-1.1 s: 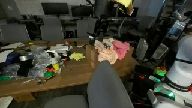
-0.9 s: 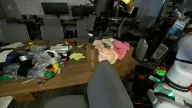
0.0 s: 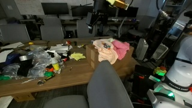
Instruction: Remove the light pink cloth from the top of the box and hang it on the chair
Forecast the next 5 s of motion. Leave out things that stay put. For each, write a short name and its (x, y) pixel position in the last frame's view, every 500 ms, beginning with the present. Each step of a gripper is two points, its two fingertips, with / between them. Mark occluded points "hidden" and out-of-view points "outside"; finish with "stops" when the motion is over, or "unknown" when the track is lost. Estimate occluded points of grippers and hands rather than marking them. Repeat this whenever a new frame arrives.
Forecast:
light pink cloth: (106, 51) (106, 51) (106, 51) (106, 51) (106, 51) (106, 51) (107, 52) (107, 52) (100, 51) (91, 53) (92, 60)
gripper: (100, 32)/(91, 34) (102, 31)/(92, 31) (104, 41)/(95, 40) (106, 48)/(96, 48) (107, 51)/(98, 51) (107, 52)/(99, 51) (107, 54)/(101, 54) (103, 54)/(101, 54) (95, 44)/(94, 44) (92, 38)/(91, 38) (92, 41)/(91, 42)

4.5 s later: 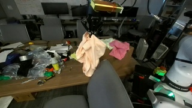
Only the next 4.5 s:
light pink cloth: (90, 53) (92, 60) (94, 64) (99, 65) (104, 65) (107, 65) (107, 68) (104, 75) stops
gripper: (92, 38)/(91, 38) (92, 42)/(91, 42) (96, 42)/(96, 43) (106, 44)/(106, 45) (115, 46)/(115, 46) (124, 46)/(124, 46) (130, 47)/(129, 47) (133, 46)/(128, 49) (128, 39)/(119, 42) (124, 30)/(115, 27)

